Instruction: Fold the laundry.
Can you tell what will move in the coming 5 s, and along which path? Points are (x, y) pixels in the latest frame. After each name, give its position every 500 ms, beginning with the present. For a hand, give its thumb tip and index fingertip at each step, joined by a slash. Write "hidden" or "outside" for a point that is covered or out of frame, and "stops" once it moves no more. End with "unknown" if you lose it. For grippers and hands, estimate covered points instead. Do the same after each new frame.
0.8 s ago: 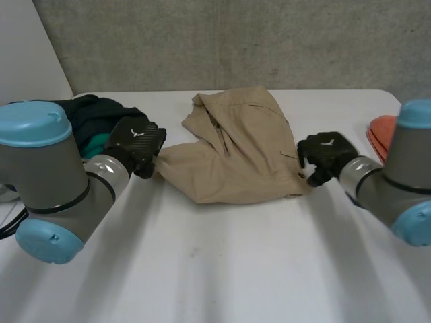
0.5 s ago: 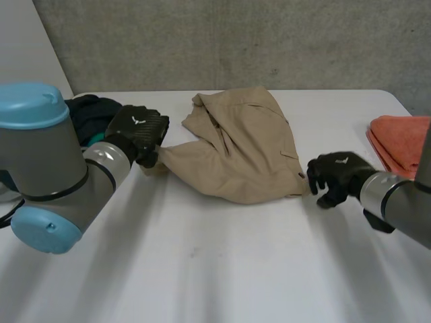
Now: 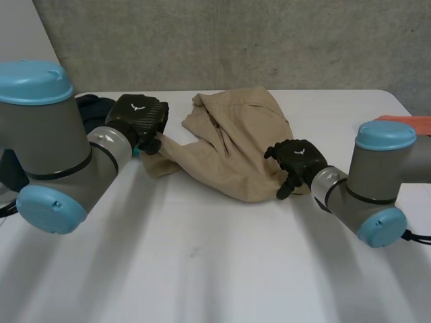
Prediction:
khaki shorts: (236, 149) (235, 147) (234, 144) (230, 141) (221, 117) (235, 124) (232, 89) (231, 148) (233, 200) (233, 219) (232, 219)
left robot hand: (160, 143)/(162, 131) (157, 137)/(159, 126) (157, 133)/(159, 123) (155, 136)/(158, 125) (137, 104)/(138, 90) (119, 38)/(113, 21) outside (145, 221)/(154, 208) (144, 251)/(174, 210) (169, 215)/(204, 171) (174, 175)/(198, 145)
right robot hand: (280, 196)/(266, 157) (293, 204)/(286, 185) (296, 204)/(286, 179) (283, 188)/(271, 157) (303, 105)/(296, 86) (329, 54)/(324, 34) outside (313, 203)/(301, 190) (327, 240)/(306, 224) (332, 255)/(309, 238) (327, 245)/(307, 229)

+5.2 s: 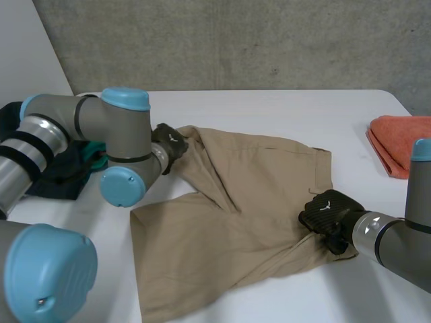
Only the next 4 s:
khaki shorts: (232, 219) (232, 219) (232, 219) (232, 219) (231, 218) (229, 217) (228, 217) (224, 218) (228, 205)
left robot hand: (166, 173)/(187, 146) (172, 176)/(194, 150) (178, 179)/(200, 154) (184, 182)/(207, 158) (178, 182)/(201, 154) (171, 183)/(194, 150) (165, 183)/(187, 154) (144, 177)/(160, 150) (144, 251)/(170, 194)
right robot hand: (327, 243)/(306, 227) (326, 242)/(306, 227) (325, 242)/(306, 226) (325, 241)/(306, 225) (323, 240)/(304, 225) (320, 240)/(302, 224) (320, 239)/(301, 223) (315, 239)/(296, 222) (309, 206)/(300, 189)

